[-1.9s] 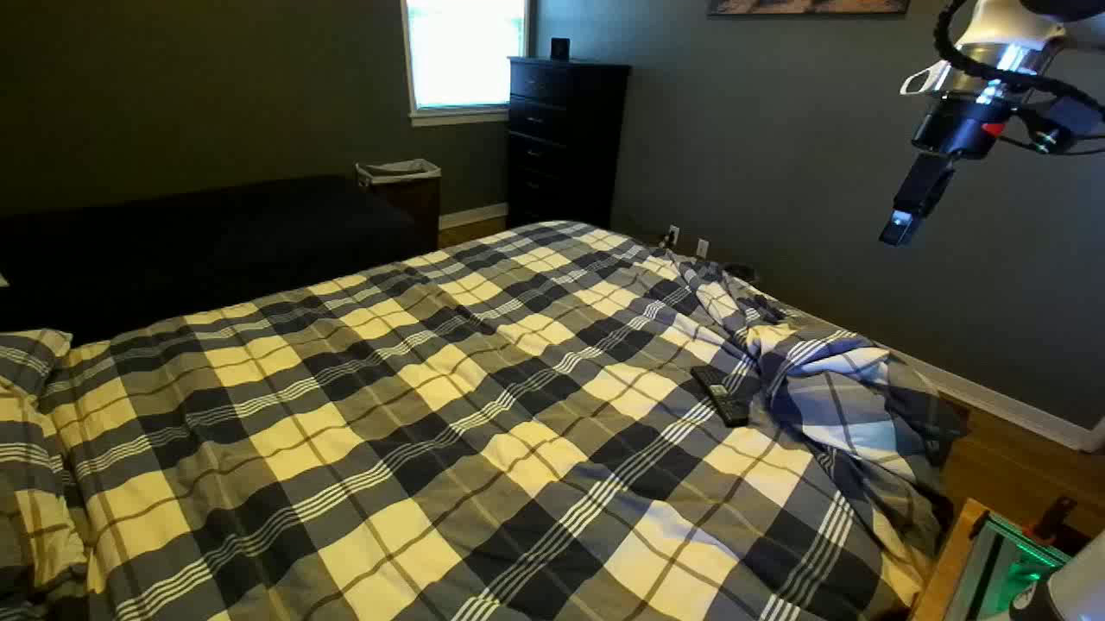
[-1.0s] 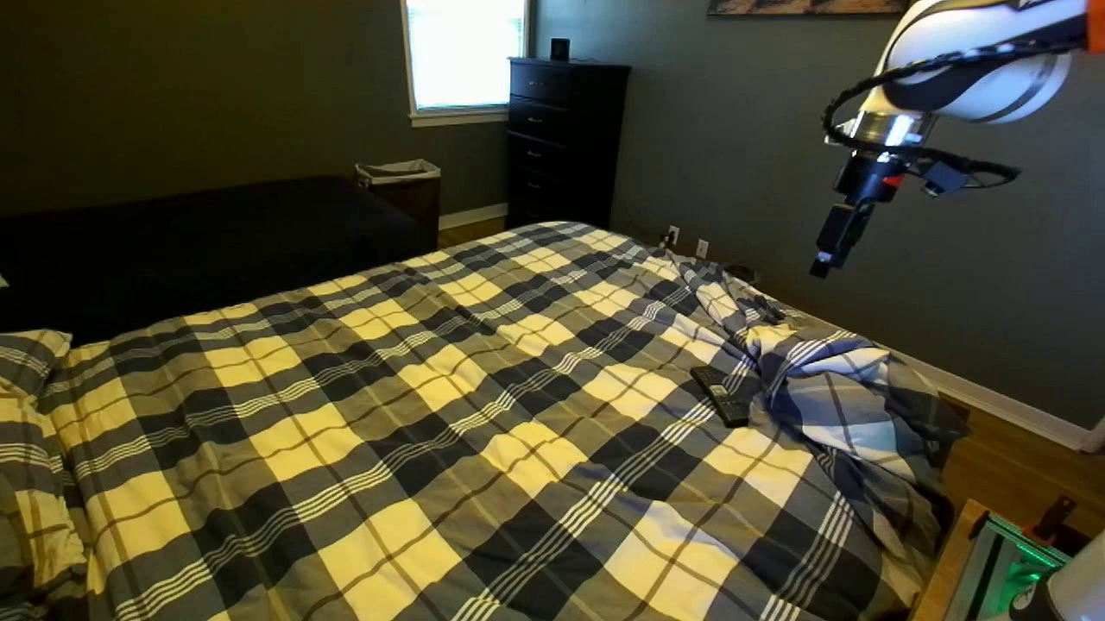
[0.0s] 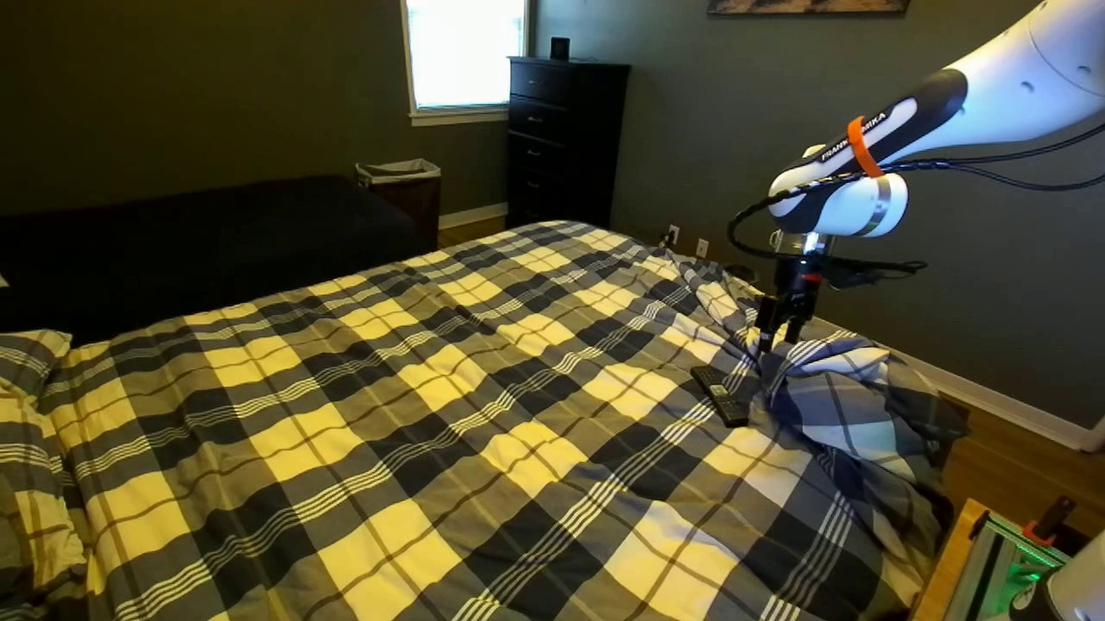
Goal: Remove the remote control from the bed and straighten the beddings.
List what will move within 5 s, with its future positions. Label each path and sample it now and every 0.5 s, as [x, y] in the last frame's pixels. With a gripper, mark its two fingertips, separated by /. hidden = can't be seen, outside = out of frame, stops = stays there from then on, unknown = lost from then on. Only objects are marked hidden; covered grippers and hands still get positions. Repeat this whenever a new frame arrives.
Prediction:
black remote control: [720, 395] [720, 395] [720, 395] [720, 395] [720, 395] [723, 386] [731, 359] [762, 313] [855, 305] [906, 317] [898, 316]
gripper: [791, 343]/[767, 352] [782, 353]/[753, 361] [765, 379]/[733, 386] [749, 384]/[716, 390] [738, 393]/[709, 398] [733, 396]/[714, 399] [741, 361]/[722, 363] [772, 314]/[753, 316] [866, 304]/[844, 310] [921, 312]/[898, 320] [903, 313]/[882, 321]

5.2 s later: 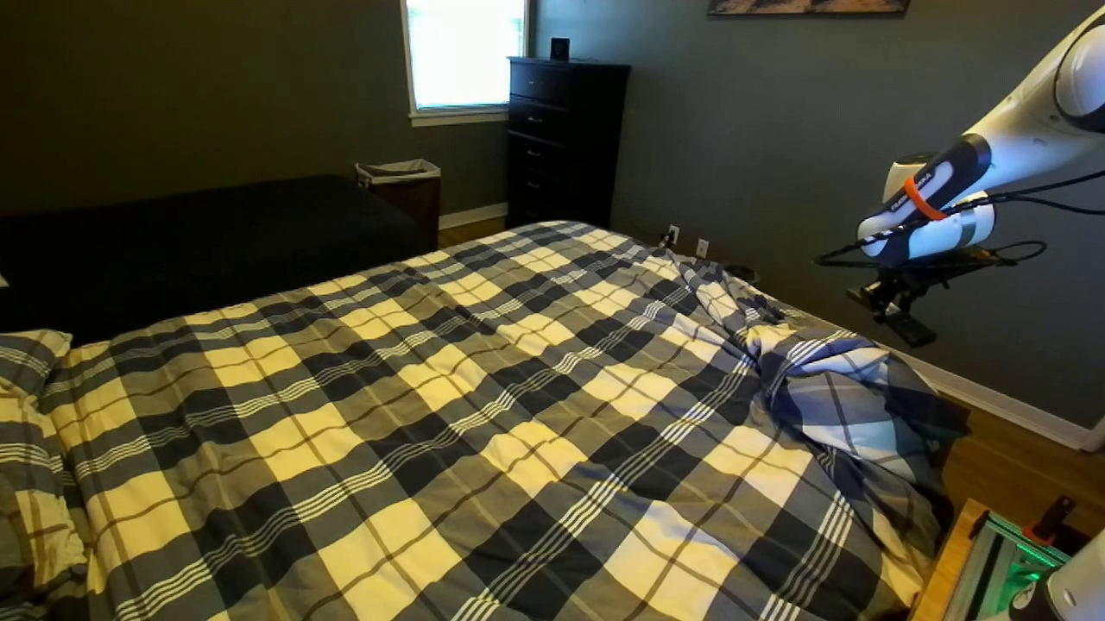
black remote control: [893, 316] [914, 324] [912, 336] [907, 349] [896, 355] hidden hidden hidden hidden hidden hidden
gripper: [903, 313]/[882, 321] [924, 318]/[903, 327] [930, 330]/[911, 339] [918, 343]/[900, 352] [900, 349]/[882, 357] [885, 349]/[863, 358] [901, 332]/[869, 344] [928, 332]/[895, 342] [920, 343]/[899, 353] [923, 366]/[915, 371] [932, 380]/[928, 384]

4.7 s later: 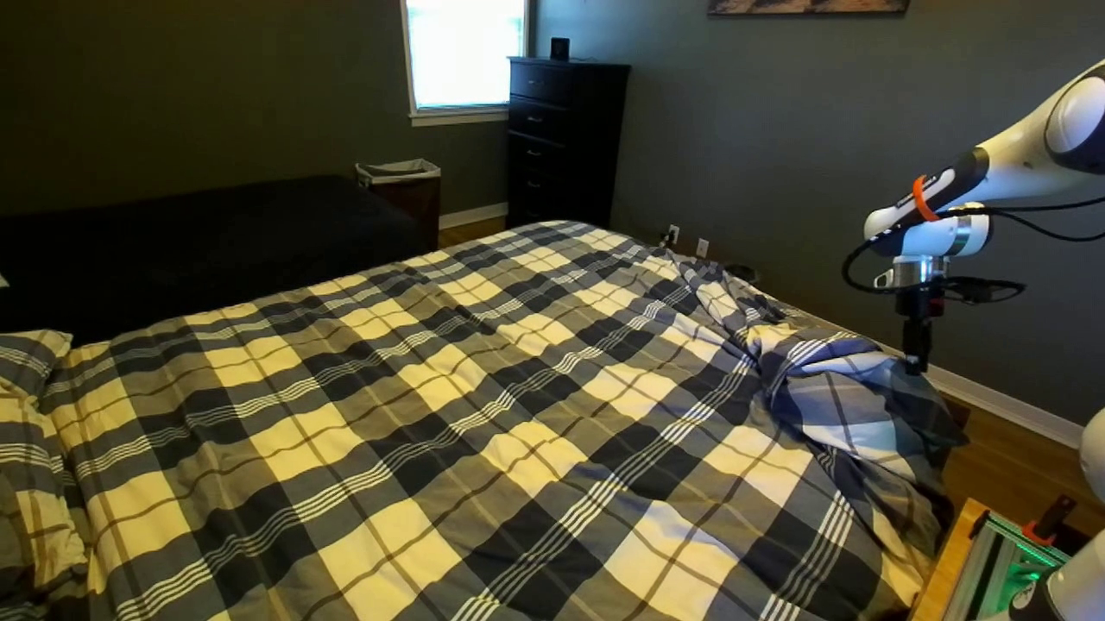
plaid duvet: [504, 438] [504, 438] [504, 438] [505, 438] [509, 436] [513, 435] [517, 434] [521, 433] stops
gripper: [924, 372]/[918, 376] [935, 382]/[930, 387] [929, 385]/[924, 390] [940, 381]/[940, 381] [944, 350]/[944, 350] [957, 308]/[957, 308] [989, 304]/[989, 305] [1037, 323]/[1036, 323] [1055, 346]/[1054, 346] [1057, 347]/[1056, 347] [1075, 353]/[1074, 353]

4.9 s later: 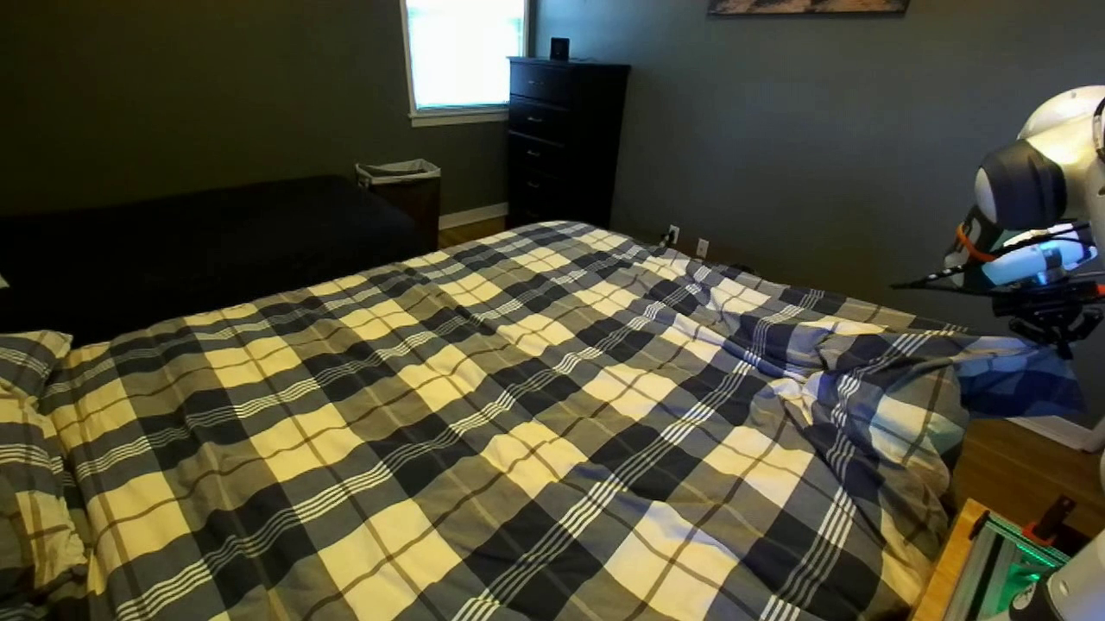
gripper: [1074, 355]/[1073, 355] [1063, 336]/[1062, 336] [1065, 332]/[1064, 332] [1064, 329]/[1063, 329] [1064, 324]/[1063, 324] [1057, 309]/[1056, 309] [1071, 302]/[1054, 307] [1101, 311]/[1052, 318] [1083, 331]/[1025, 333] [1055, 320]/[1000, 321] [1009, 306]/[959, 308]

